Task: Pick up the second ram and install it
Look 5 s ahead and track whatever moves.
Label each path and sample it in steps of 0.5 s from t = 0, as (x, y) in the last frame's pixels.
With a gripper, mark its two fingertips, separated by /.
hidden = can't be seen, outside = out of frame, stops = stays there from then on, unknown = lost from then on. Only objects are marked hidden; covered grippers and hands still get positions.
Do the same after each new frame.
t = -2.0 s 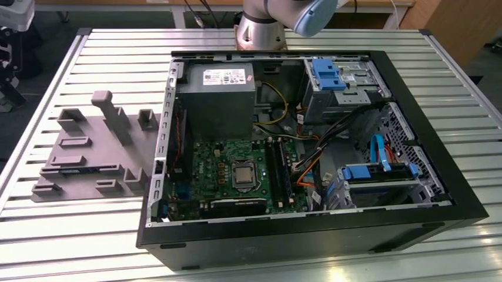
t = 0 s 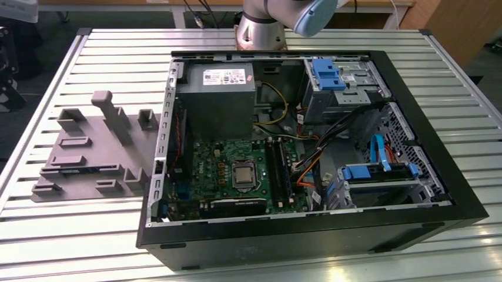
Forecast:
gripper: (17, 119)/(17, 120) (17, 120)/(17, 121) (17, 121)/(17, 121) (19, 117)/(16, 125) (20, 118)/(16, 126) (20, 118)/(16, 126) (21, 119)/(18, 127) (22, 121)/(19, 128) (24, 122)/(20, 130) (26, 125)/(23, 133) (29, 129)/(25, 137)

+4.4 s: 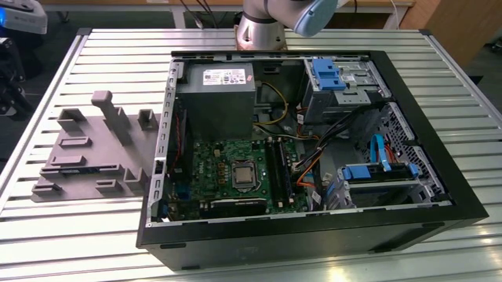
gripper: (26, 124)/(22, 132) (28, 128)/(25, 136) (31, 132)/(27, 140) (33, 132)/(28, 144) (33, 133)/(29, 144) (35, 134)/(30, 145) (37, 136)/(33, 147) stops

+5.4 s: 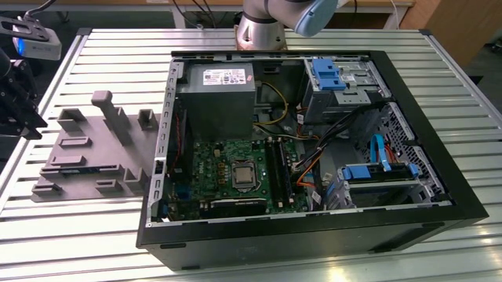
gripper: (40, 139)/(36, 150) (40, 139)/(36, 150) (42, 140)/(37, 151) (45, 143)/(41, 154) (48, 147)/(43, 158) (50, 149)/(46, 160) (50, 150)/(46, 161) (52, 152)/(49, 163) (55, 155)/(52, 166) (59, 157)/(55, 168) (60, 159)/(56, 169)

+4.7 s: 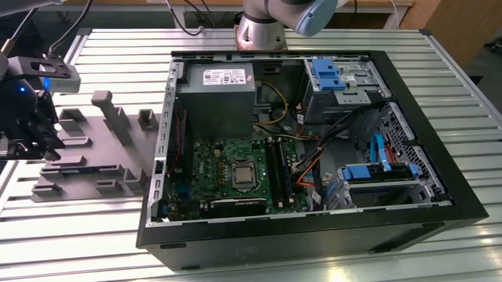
gripper: (60, 158)/(56, 169) (60, 159)/(56, 170) (63, 157)/(57, 175) (66, 160)/(60, 177) (69, 163)/(64, 180) (72, 165)/(67, 182) (75, 167)/(69, 184) (74, 170)/(71, 183) (75, 173)/(72, 181) (76, 174)/(74, 183) (78, 175)/(75, 184)

